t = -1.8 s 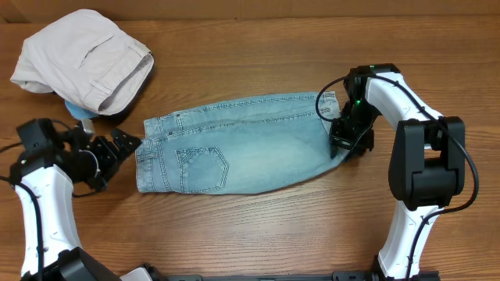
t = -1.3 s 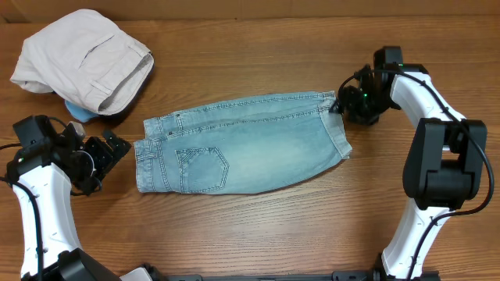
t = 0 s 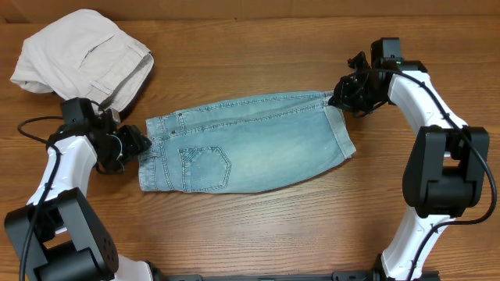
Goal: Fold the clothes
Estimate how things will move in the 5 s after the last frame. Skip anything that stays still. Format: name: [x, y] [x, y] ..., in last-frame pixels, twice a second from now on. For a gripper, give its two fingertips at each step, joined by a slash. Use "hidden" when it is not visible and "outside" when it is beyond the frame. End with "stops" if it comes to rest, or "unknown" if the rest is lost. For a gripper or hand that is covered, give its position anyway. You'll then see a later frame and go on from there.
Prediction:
light blue denim shorts: [243, 144] [243, 144] [243, 144] [245, 144] [250, 133] [252, 132] [251, 133] [251, 133] [248, 140] [228, 139] [214, 125]
robot's left gripper: [134, 155]/[150, 143] [138, 143]/[140, 141] [131, 145]/[146, 140] [147, 146]/[148, 146] [140, 122]/[140, 121] [139, 125]/[156, 118] [136, 147]/[166, 133] [149, 159]/[178, 146] [178, 149]/[180, 149] [136, 138]/[139, 137] [191, 95]/[194, 95]
robot's right gripper: [331, 103]/[331, 103] [331, 105]/[331, 105] [332, 105]/[332, 105] [333, 105]/[333, 105] [350, 78]/[350, 79] [344, 75]/[370, 84] [339, 96]/[343, 97] [306, 139]/[306, 139] [307, 144]/[307, 144] [324, 143]/[324, 143] [329, 136]/[329, 136]

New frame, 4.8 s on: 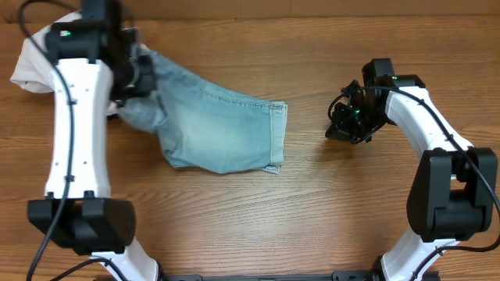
light blue denim shorts: [206, 122] [227, 129] [246, 136] [247, 132] [255, 136] [256, 137] [255, 137] [255, 137] [252, 137] [245, 132] [244, 128]
robot's left gripper: [151, 91]/[154, 90] [231, 111]/[234, 112] [238, 120]/[261, 121] [196, 113]/[235, 108] [228, 96]/[230, 96] [206, 115]/[218, 114] [197, 117]/[214, 115] [195, 120]/[212, 118] [195, 122]/[211, 121] [187, 121]/[205, 120] [160, 122]/[173, 119]
robot's right gripper: [327, 136]/[327, 136] [329, 137]/[330, 138] [325, 138]/[327, 139] [326, 141]/[327, 142] [315, 120]/[317, 120] [299, 131]/[304, 131] [302, 143]/[334, 153] [290, 151]/[319, 156] [294, 159]/[296, 160] [258, 133]/[258, 133] [266, 118]/[267, 117]

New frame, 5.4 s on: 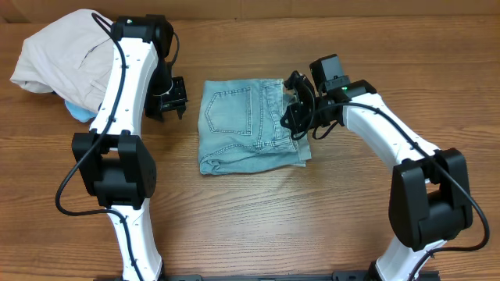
robot's left gripper: [165, 121]/[180, 117] [164, 119]/[182, 115] [164, 119]/[182, 115] [162, 119]/[184, 114] [186, 109]/[186, 109] [221, 131]/[221, 131] [217, 163]/[224, 162] [194, 109]/[199, 107] [197, 119]/[233, 111] [211, 148]/[244, 136] [221, 156]/[248, 138]
robot's right gripper: [283, 125]/[284, 125] [263, 110]/[264, 109] [269, 114]/[269, 114] [294, 142]/[298, 142] [305, 117]/[306, 117] [292, 162]/[294, 162] [292, 163]/[294, 163] [291, 162]/[293, 162] [284, 124]/[288, 124] [285, 141]/[290, 141] [284, 142]/[289, 142]

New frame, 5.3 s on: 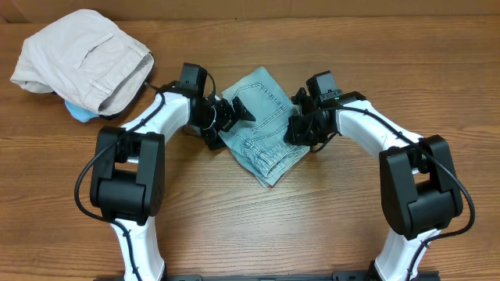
light blue denim shorts: [264, 127] [264, 134] [223, 84] [153, 49] [97, 52] [94, 54] [90, 55] stops
robot's left gripper: [233, 143]/[255, 120] [244, 135]/[245, 134] [215, 92]/[217, 91] [102, 18]/[104, 17] [69, 91]/[84, 59] [25, 66]/[54, 36] [107, 44]/[169, 69] [122, 42]/[180, 64] stops
robot's right gripper: [285, 142]/[289, 142] [287, 153]/[290, 153] [314, 121]/[319, 121] [315, 122]/[321, 122] [315, 123]/[321, 123] [314, 123]/[322, 124] [317, 114]/[357, 97] [338, 132]/[383, 106] [348, 126]/[396, 106] [338, 134]/[385, 112] [329, 173]/[366, 157]

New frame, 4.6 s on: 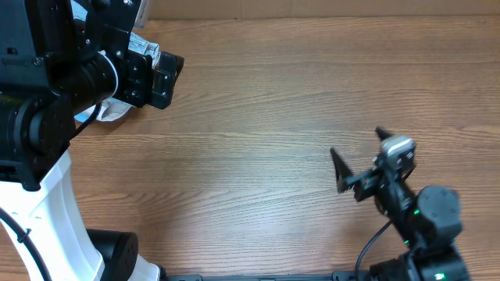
robot's left gripper: [125, 41]/[182, 62] [125, 41]/[182, 62] [125, 41]/[182, 62] [125, 41]/[182, 62] [123, 25]/[181, 47] [133, 20]/[189, 43] [128, 101]/[181, 118] [136, 152]/[183, 162] [145, 161]/[188, 170] stops
robot's right gripper: [331, 150]/[374, 129] [329, 174]/[366, 158] [334, 170]/[372, 157] stops

